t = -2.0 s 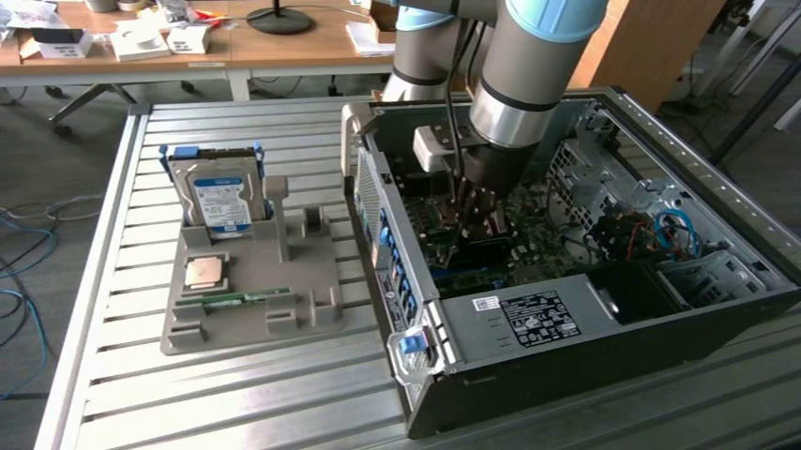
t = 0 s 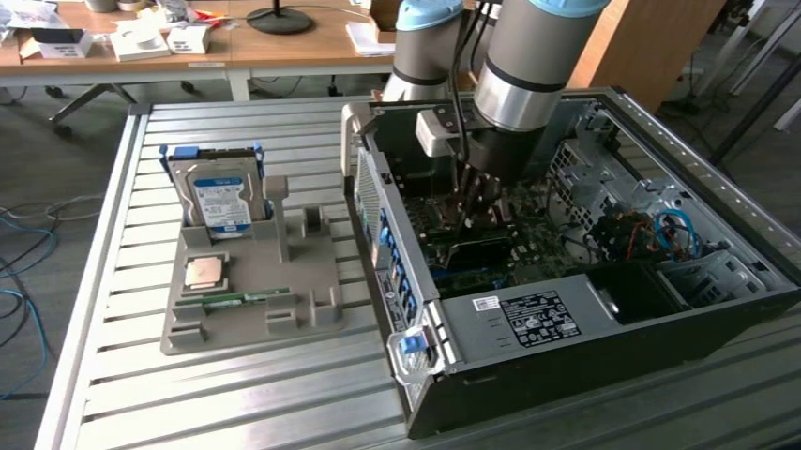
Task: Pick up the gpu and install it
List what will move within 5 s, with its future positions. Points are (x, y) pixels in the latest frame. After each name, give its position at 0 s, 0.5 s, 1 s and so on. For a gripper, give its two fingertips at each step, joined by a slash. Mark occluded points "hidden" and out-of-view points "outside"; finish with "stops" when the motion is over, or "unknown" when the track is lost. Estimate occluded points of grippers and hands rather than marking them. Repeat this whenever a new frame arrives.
gripper: (463, 230)/(463, 230) (464, 225)/(465, 226) (466, 221)/(466, 222) (467, 218)/(467, 218) (468, 214)/(468, 215) (469, 211)/(469, 211) (470, 208)/(470, 209) (470, 208)/(470, 209) (473, 208)/(473, 208) (478, 207)/(479, 207) (482, 206)/(483, 207)

